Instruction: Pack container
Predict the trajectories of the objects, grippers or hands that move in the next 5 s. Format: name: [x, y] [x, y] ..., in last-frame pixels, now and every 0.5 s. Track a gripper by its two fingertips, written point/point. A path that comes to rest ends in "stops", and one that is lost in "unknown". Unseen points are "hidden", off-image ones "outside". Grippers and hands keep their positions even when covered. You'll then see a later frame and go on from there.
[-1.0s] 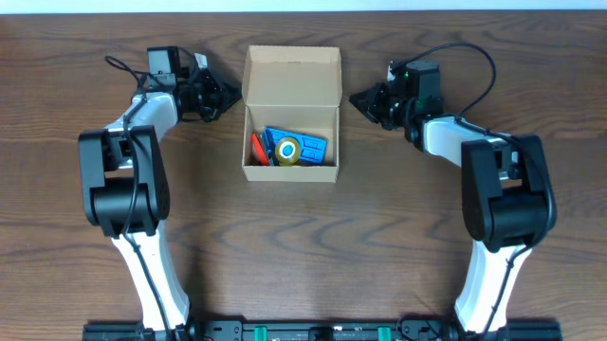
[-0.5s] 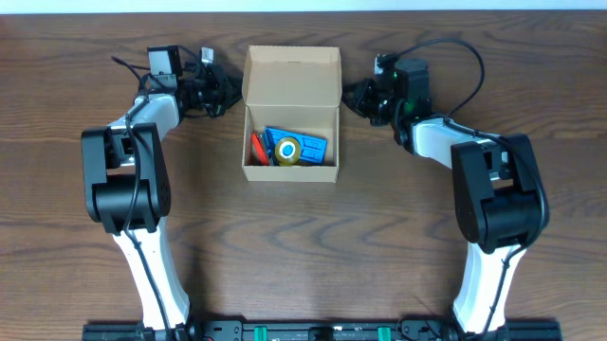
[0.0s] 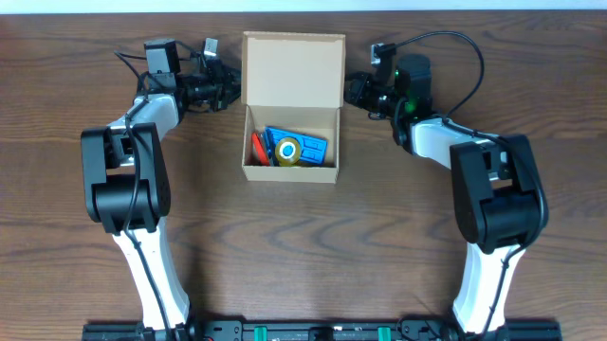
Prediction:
cardboard box with hinged lid: [291, 108] [290, 122] [290, 136] [289, 144] stops
robot's left gripper: [257, 80]/[257, 79] [256, 78]/[257, 77] [256, 87]/[256, 86] [238, 112]/[239, 112] [211, 121]/[212, 120] [204, 123]/[204, 122] [202, 127]/[204, 126] [183, 142]/[226, 124] [177, 128]/[224, 114] [198, 189]/[241, 189] [220, 214]/[259, 230]
robot's right gripper: [331, 79]/[331, 79] [324, 74]/[324, 74] [327, 75]/[327, 75] [310, 105]/[310, 105] [293, 134]/[293, 134] [293, 148]/[293, 148] [290, 148]/[292, 147] [271, 127]/[317, 107] [329, 142]/[377, 110] [384, 231]/[431, 196] [391, 263]/[434, 231]

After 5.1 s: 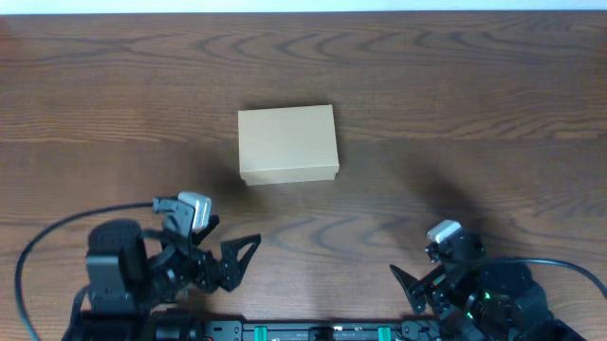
robot's left gripper: [220, 216]/[259, 236] [179, 227]/[229, 240] [140, 224]/[195, 230] [156, 228]/[205, 233] stops
robot's right gripper: [392, 267]/[435, 235] [394, 273]/[437, 242] [394, 273]/[437, 242] [394, 273]/[437, 242] [394, 273]/[437, 242] [394, 273]/[437, 242] [394, 273]/[437, 242] [398, 236]/[446, 212] [429, 222]/[480, 217] [432, 225]/[482, 226] [430, 225]/[479, 227]

